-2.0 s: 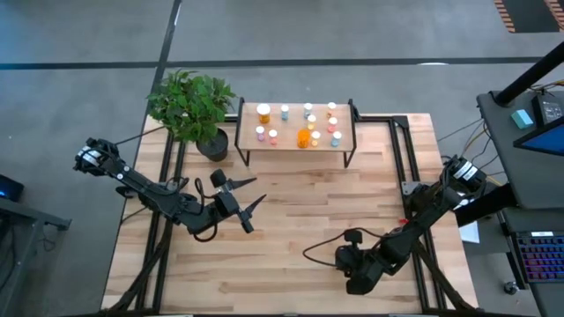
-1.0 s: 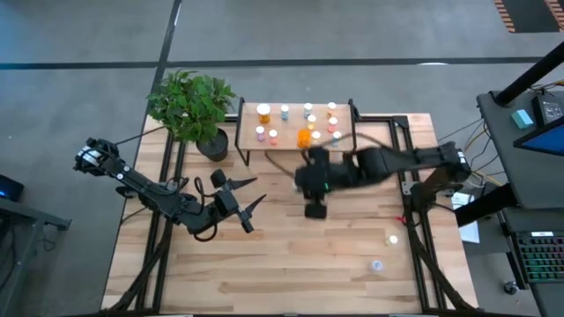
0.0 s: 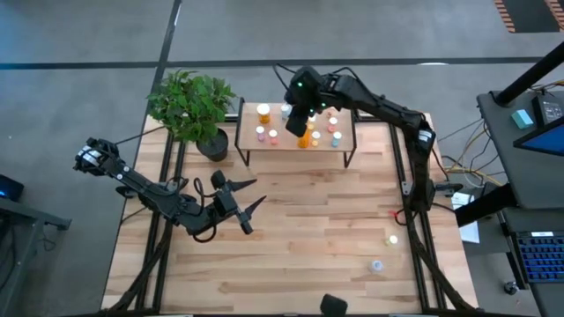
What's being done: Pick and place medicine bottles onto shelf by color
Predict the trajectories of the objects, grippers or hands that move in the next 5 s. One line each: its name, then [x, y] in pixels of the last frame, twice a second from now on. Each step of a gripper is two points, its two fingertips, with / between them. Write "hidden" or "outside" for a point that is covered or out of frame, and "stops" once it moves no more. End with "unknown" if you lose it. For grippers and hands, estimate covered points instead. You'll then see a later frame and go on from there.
robot's left gripper: [258, 181]/[266, 195] [258, 182]/[267, 196] [258, 181]/[267, 196] [258, 181]/[267, 196] [258, 182]/[267, 196] [258, 182]/[267, 196] [258, 182]/[266, 196] [259, 180]/[267, 195] [259, 180]/[267, 195] [258, 180]/[267, 195] [264, 192]/[271, 207]
robot's right gripper: [290, 116]/[292, 111] [293, 118]/[295, 113] [291, 120]/[293, 115] [290, 122]/[294, 114] [297, 135]/[301, 126] [326, 215]/[330, 205] [368, 261]/[383, 253] [368, 275]/[383, 268] [373, 271]/[385, 265] [372, 274]/[378, 270] [328, 236]/[331, 228]

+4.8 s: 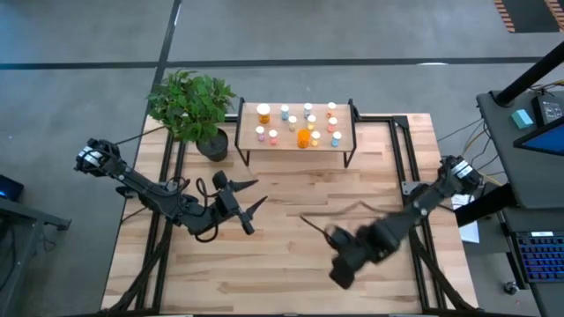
lavender medicine bottle: hidden hidden [298, 159] hidden hidden hidden hidden [303, 223] stops
robot's left gripper: [259, 182]/[267, 196] [265, 197]/[271, 212] [262, 195]/[268, 211] [268, 205]/[274, 220] [267, 204]/[273, 219] [267, 204]/[272, 220] [259, 211]/[263, 227] [259, 212]/[263, 228] [267, 220]/[271, 236] [296, 212]/[301, 231] [309, 214]/[314, 233]
robot's right gripper: [342, 266]/[346, 259] [310, 187]/[308, 178] [304, 161]/[298, 156] [318, 218]/[317, 210] [309, 221]/[308, 213] [309, 223]/[308, 216] [306, 224]/[305, 212] [307, 223]/[305, 211] [321, 235]/[317, 223] [319, 223]/[315, 210] [323, 196]/[320, 182]

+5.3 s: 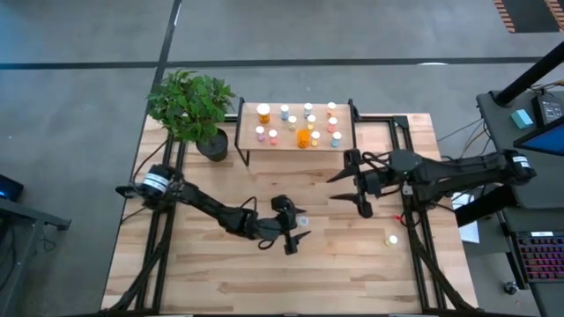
lavender medicine bottle: [303, 223] [303, 223] [303, 223] [304, 221] [304, 219] [305, 217] [300, 206] [284, 168] [283, 159] [281, 150] [280, 144]
robot's left gripper: [306, 212]/[311, 230] [303, 210]/[308, 227] [305, 214]/[309, 231] [306, 217]/[308, 224] [308, 213]/[311, 221] [308, 212]/[311, 220] [309, 208]/[312, 216] [286, 157]/[292, 163] [284, 147]/[290, 152] [282, 142]/[288, 147] [281, 139]/[287, 144]

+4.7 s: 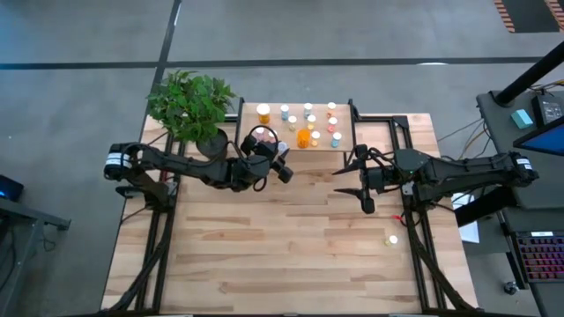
lavender medicine bottle: [281, 148] [279, 142] [279, 138] [285, 140] [283, 138] stops
pinkish purple medicine bottle: [260, 133] [260, 133] [260, 133] [260, 133] [260, 133] [260, 133] hidden hidden hidden [246, 137] [246, 137]
coral pink medicine bottle: [273, 137] [271, 137] hidden [272, 137] [272, 137] [272, 137] hidden hidden hidden [262, 129] [262, 129]
robot's left gripper: [282, 142]/[288, 147] [279, 135]/[285, 140] [280, 132]/[287, 136] [284, 134]/[291, 138] [282, 132]/[289, 136] [283, 131]/[290, 135] [281, 128]/[290, 133] [279, 125]/[289, 131] [276, 120]/[286, 126] [291, 145]/[299, 156] [285, 211]/[287, 225]
robot's right gripper: [333, 189]/[332, 175] [333, 189]/[332, 175] [333, 189]/[332, 175] [333, 189]/[332, 175] [333, 189]/[332, 175] [333, 189]/[332, 175] [333, 189]/[332, 175] [333, 186]/[331, 172] [333, 186]/[331, 172] [333, 186]/[331, 172] [319, 178]/[319, 165]

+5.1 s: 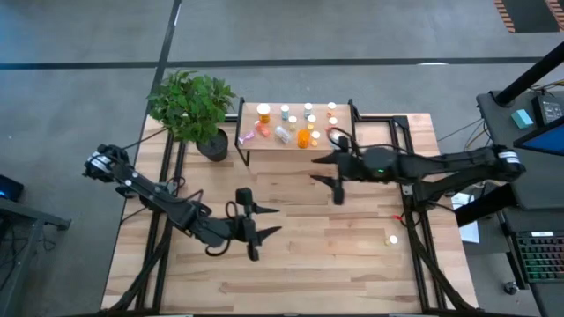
lavender medicine bottle: [282, 135] hidden hidden hidden hidden hidden hidden [281, 123] stops
robot's left gripper: [281, 211]/[282, 225] [250, 187]/[253, 200] [235, 177]/[238, 190] [232, 176]/[236, 189] [232, 175]/[236, 188] [232, 175]/[236, 188] [232, 175]/[236, 188] [252, 181]/[255, 194] [270, 158]/[270, 170] [277, 124]/[277, 139] [283, 121]/[280, 135]
robot's right gripper: [309, 174]/[311, 161] [276, 138]/[281, 128] [272, 137]/[277, 127] [278, 139]/[283, 129] [284, 134]/[289, 125] [284, 141]/[290, 131] [284, 140]/[286, 129] [291, 171]/[290, 159] [304, 183]/[303, 170] [313, 179]/[313, 166] [315, 177]/[315, 164]

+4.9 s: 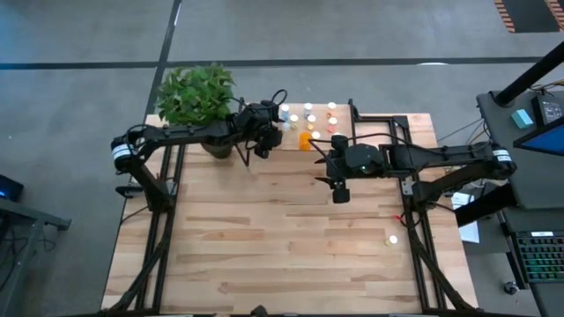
lavender medicine bottle: [281, 123] [281, 123] hidden hidden hidden hidden hidden hidden hidden hidden [293, 168]
robot's left gripper: [284, 121]/[281, 135] [285, 121]/[282, 135] [285, 123]/[284, 140] [269, 137]/[269, 155] [248, 137]/[251, 156] [239, 136]/[242, 155] [240, 136]/[243, 155] [240, 136]/[243, 155] [239, 135]/[243, 155] [244, 140]/[247, 159] [263, 169]/[264, 188]
robot's right gripper: [315, 177]/[315, 164] [314, 177]/[314, 164] [307, 146]/[311, 134] [281, 128]/[286, 118] [277, 118]/[284, 110] [276, 119]/[284, 112] [276, 126]/[283, 118] [275, 131]/[282, 123] [277, 133]/[281, 127] [279, 135]/[282, 128] [288, 172]/[291, 166]

